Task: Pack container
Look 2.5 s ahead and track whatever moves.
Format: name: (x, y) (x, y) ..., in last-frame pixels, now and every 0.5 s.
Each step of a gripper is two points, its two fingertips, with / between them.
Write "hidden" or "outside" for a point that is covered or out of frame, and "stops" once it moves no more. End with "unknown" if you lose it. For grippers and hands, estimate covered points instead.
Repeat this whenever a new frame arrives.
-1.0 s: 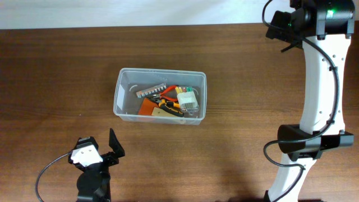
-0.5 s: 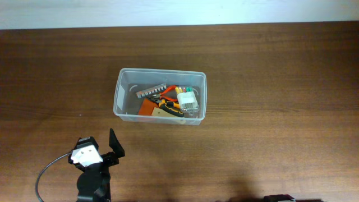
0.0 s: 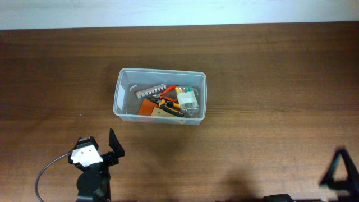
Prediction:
robot's right gripper: (340, 149)/outside (268, 118)/(294, 125) (256, 123)/(283, 126) (250, 126)/(279, 123) stops

